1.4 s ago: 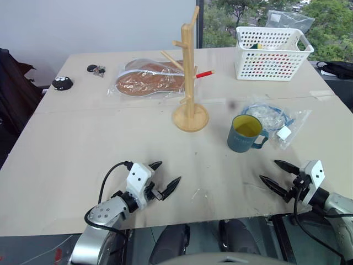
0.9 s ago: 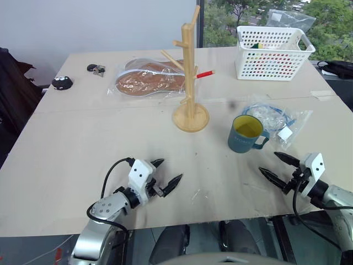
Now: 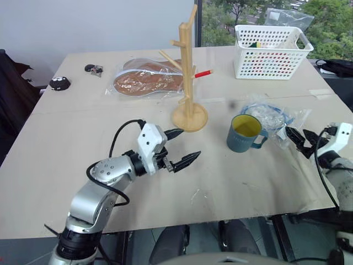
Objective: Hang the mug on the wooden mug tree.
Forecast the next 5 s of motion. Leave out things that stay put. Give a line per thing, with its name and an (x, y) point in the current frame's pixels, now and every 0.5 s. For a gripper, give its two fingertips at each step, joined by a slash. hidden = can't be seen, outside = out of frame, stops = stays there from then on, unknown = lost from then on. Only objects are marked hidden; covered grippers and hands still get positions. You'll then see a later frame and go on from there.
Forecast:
teal mug with yellow interior: (247, 134) (247, 134) (247, 134) (247, 134) (247, 134) (247, 134) (247, 134) (247, 134) (249, 139) (246, 105) (231, 87)
clear plastic bag with blue cable: (274, 122) (274, 120) (274, 119) (318, 142) (333, 156) (330, 163) (334, 166) (329, 165) stops
left gripper: (184, 130)/(201, 151) (193, 123)/(209, 147) (202, 118)/(218, 144) (231, 117)/(241, 148) (234, 126)/(239, 158) (225, 135)/(230, 166) (225, 133)/(232, 165) (219, 129)/(229, 158) (219, 122)/(229, 151) (187, 104)/(209, 124) (169, 97)/(199, 112)
right gripper: (303, 130)/(286, 127) (286, 120)/(282, 121) (288, 119)/(286, 120) outside (328, 157)/(312, 160) (294, 151)/(282, 153) (268, 145)/(264, 145) (269, 134)/(259, 139) (266, 136)/(258, 145) (258, 90)/(255, 96) (238, 65)/(237, 69)

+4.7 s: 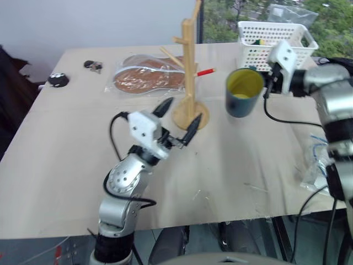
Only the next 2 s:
teal mug with yellow interior: (244, 92) (222, 84) (210, 87) (205, 96) (204, 96)
left gripper: (174, 97)/(201, 113) (166, 97)/(197, 110) (167, 97)/(198, 111) (167, 106)/(196, 120) (161, 138)/(184, 150)
right gripper: (255, 72)/(254, 76) (227, 60)/(226, 65) (216, 57)/(215, 66) (225, 56)/(219, 83) (254, 104)/(240, 121)

